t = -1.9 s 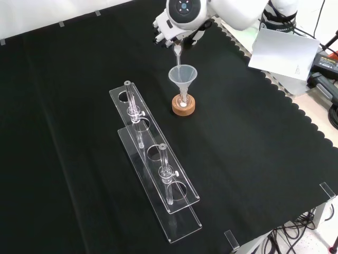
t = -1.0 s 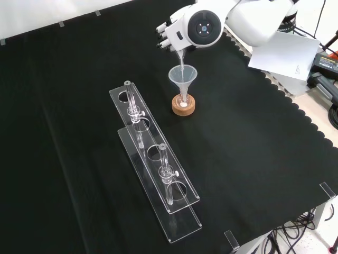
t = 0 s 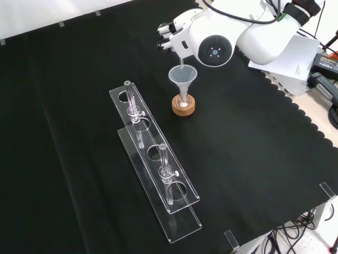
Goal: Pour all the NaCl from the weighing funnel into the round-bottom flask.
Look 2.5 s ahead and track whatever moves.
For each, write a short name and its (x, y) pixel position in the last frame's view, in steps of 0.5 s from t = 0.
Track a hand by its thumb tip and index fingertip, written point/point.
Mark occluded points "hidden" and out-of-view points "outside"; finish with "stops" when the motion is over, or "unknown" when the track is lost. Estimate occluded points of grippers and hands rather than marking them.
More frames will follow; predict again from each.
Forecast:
glass weighing funnel: (181, 51) (181, 51) (181, 50) (179, 47) (177, 41) (174, 34)
five-fingered robot hand: (191, 47)/(171, 50) (191, 47)/(171, 49) (191, 46)/(170, 49) (190, 44)/(169, 45) (188, 39)/(166, 39) (185, 34)/(163, 32)

